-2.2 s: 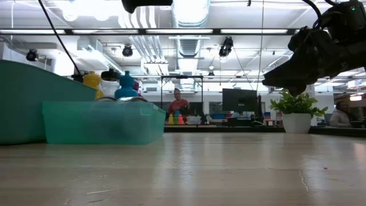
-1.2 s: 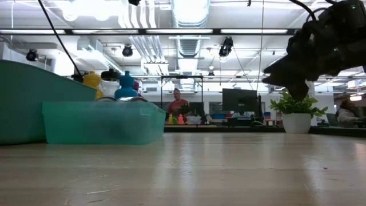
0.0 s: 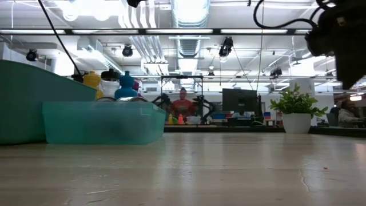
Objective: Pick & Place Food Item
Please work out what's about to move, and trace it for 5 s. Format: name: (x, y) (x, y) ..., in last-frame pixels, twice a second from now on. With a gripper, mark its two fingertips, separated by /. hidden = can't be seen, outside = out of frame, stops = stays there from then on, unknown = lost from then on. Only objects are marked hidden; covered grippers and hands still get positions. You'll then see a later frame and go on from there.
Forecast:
red tuna can: hidden hidden hidden hidden hidden (354, 135) (304, 134) (266, 133) (232, 132) (218, 131) (209, 131)
robot's right gripper: (342, 80)/(348, 88) outside outside outside outside (357, 129)/(365, 130) (306, 132)/(311, 132) (258, 123)/(263, 124) (230, 130)/(236, 130) (199, 125)/(205, 124) (191, 128)/(198, 125)

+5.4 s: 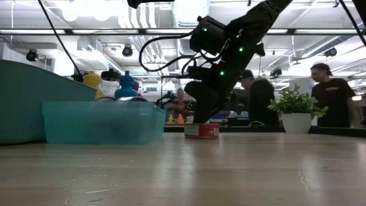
robot's right gripper: (195, 124)/(201, 123) (196, 127)/(201, 128) (197, 93)/(200, 95) (217, 48)/(218, 55) (246, 20)/(239, 30) (262, 1)/(254, 11) (270, 3)/(261, 14) (270, 2)/(261, 13) (270, 6)/(261, 16) stops

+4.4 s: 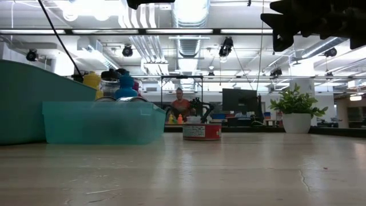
robot's left gripper: outside outside outside (189, 23)/(199, 2) (201, 60)/(214, 43) (196, 74)/(211, 58) (194, 78)/(208, 65) (196, 75)/(208, 64) (197, 74)/(209, 63) (201, 79)/(211, 70) (199, 95)/(206, 93)
robot's right gripper: (270, 6)/(261, 16) (270, 6)/(261, 16) (270, 6)/(261, 16) (270, 6)/(261, 16) (276, 2)/(265, 13) (275, 5)/(264, 16) (273, 9)/(263, 21) (272, 31)/(263, 40) (271, 31)/(262, 42) (258, 63)/(254, 70) (253, 84)/(252, 88)

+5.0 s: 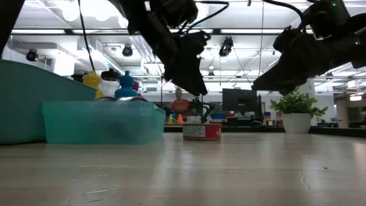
red tuna can: (202, 132) (202, 132) (202, 132) (201, 132) (199, 131) (196, 131) (194, 131) stops
robot's left gripper: (199, 95)/(206, 93) (183, 105)/(187, 106) (185, 108)/(190, 109) (185, 109)/(188, 110) (187, 126)/(190, 129) (190, 125)/(194, 127) (190, 126)/(194, 128) (191, 104)/(197, 106) (187, 105)/(192, 106) stops
robot's right gripper: (253, 84)/(252, 88) (244, 101)/(243, 103) (232, 129)/(231, 128) (226, 138)/(226, 135) (225, 135)/(225, 133) (217, 127)/(217, 125) (211, 119)/(211, 119) (214, 122)/(214, 121) (210, 116)/(210, 115) (201, 105)/(202, 104) (203, 125)/(205, 123)

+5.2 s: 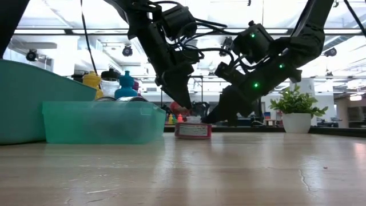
red tuna can: (193, 130) (205, 131) (207, 132) (209, 132) (209, 131) (210, 131) (212, 130) (213, 130) (225, 131) stops
robot's left gripper: (184, 106)/(189, 108) (184, 106)/(189, 108) (184, 106)/(189, 108) (185, 111)/(190, 112) (184, 117)/(189, 119) (185, 134)/(190, 139) (191, 128)/(196, 131) (193, 125)/(199, 128) (200, 120)/(207, 122) stops
robot's right gripper: (205, 125)/(207, 123) (218, 126)/(219, 124) (222, 130)/(223, 128) (224, 132)/(225, 130) (225, 131)/(226, 130) (225, 132)/(227, 130) (226, 133)/(228, 131) (226, 131)/(227, 130) (237, 123)/(239, 122) (246, 111)/(248, 109) (242, 124)/(246, 122)

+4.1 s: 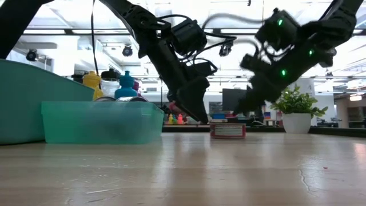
red tuna can: (228, 131) (227, 131) (226, 131) (225, 131) (225, 131) (224, 131) (220, 131) (218, 131) (219, 131) stops
robot's left gripper: (200, 120)/(207, 122) (198, 121)/(205, 123) (198, 121)/(205, 123) (198, 121)/(205, 123) (198, 121)/(205, 123) (199, 121)/(205, 123) (193, 125)/(198, 128) (195, 123)/(201, 126) (201, 119)/(208, 121) (197, 122)/(203, 124) (195, 123)/(201, 126)
robot's right gripper: (233, 115)/(235, 114) (245, 111)/(248, 109) (246, 130)/(250, 127) (244, 126)/(248, 123) (240, 116)/(244, 114) (237, 126)/(241, 124) (231, 126)/(235, 125) (231, 128)/(235, 127) (231, 126)/(235, 125) (233, 113)/(237, 113) (234, 125)/(239, 124)

